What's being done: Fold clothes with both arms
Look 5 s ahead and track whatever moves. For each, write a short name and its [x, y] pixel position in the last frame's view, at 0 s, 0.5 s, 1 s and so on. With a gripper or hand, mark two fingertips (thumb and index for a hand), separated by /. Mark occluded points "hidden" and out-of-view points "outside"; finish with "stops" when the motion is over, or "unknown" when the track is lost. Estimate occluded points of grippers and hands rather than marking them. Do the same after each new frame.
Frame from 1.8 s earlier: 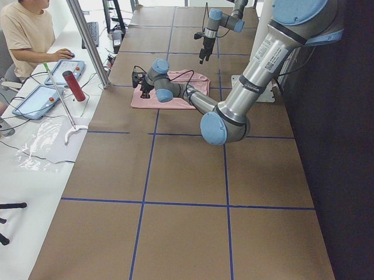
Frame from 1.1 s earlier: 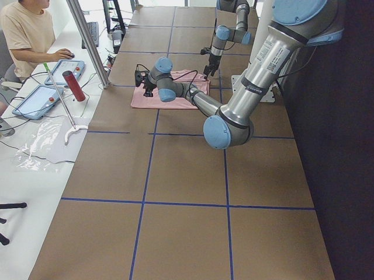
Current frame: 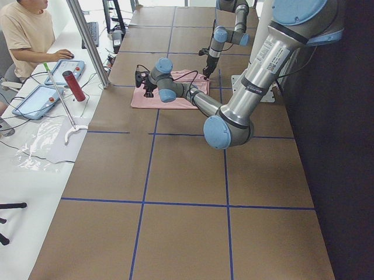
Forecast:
hand on the left: [68, 55]/[73, 58] [57, 44]/[61, 46] [45, 32]/[48, 34] [21, 24]/[20, 24] [10, 30]/[16, 32] [12, 38]/[17, 41] [11, 39]/[17, 42] [11, 39]/[17, 42] [13, 40]/[19, 43] [18, 40]/[25, 43] [20, 41]/[27, 44]
hand on the right: [66, 54]/[74, 55] [56, 45]/[58, 47] [45, 36]/[41, 38] [24, 27]/[18, 28] [17, 33]/[11, 35] [22, 37]/[18, 40] [22, 38]/[17, 41] [21, 38]/[16, 42] [23, 38]/[18, 42] [29, 38]/[24, 43] [30, 39]/[26, 43]
robot's left gripper: [146, 96]/[145, 90] [146, 97]/[145, 90] [162, 96]/[161, 89] [196, 96]/[192, 90] [208, 102]/[204, 97] [210, 107]/[206, 102] [211, 109]/[206, 103] [212, 109]/[208, 104] [210, 106]/[210, 106] [213, 95]/[212, 95] [205, 80]/[205, 80]
robot's right gripper: [204, 80]/[207, 78] [205, 79]/[205, 79] [204, 76]/[204, 76] [206, 73]/[206, 73] [207, 73]/[207, 73] [207, 73]/[207, 73] [207, 72]/[207, 72] [207, 72]/[207, 72] [207, 72]/[207, 72] [210, 68]/[210, 68] [202, 60]/[202, 60]

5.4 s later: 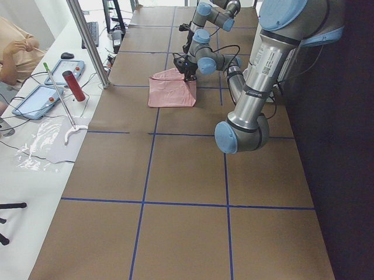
robot's left gripper: [184, 82]/[184, 82] [167, 91]/[166, 91] [157, 95]/[157, 95] [145, 104]/[144, 104] [139, 115]/[138, 103] [139, 123]/[142, 110] [125, 152]/[134, 137] [137, 182]/[146, 162] [148, 187]/[154, 167] [154, 187]/[159, 166] [161, 193]/[165, 172]
robot's right gripper: [184, 59]/[184, 59] [167, 63]/[167, 63] [159, 66]/[159, 66] [152, 71]/[153, 70] [139, 61]/[144, 57] [141, 37]/[147, 33] [148, 11]/[150, 6] [166, 1]/outside [175, 5]/[176, 1] [178, 9]/[178, 4] [179, 11]/[179, 6]

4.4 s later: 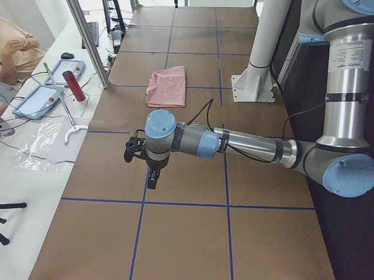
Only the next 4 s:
robot's left gripper: [153, 186]/[158, 166] [159, 191]/[163, 171] [164, 193]/[168, 172] [164, 192]/[167, 171] [165, 192]/[168, 171] [164, 192]/[168, 171] [165, 193]/[168, 172] [164, 195]/[167, 174] [170, 200]/[172, 178]

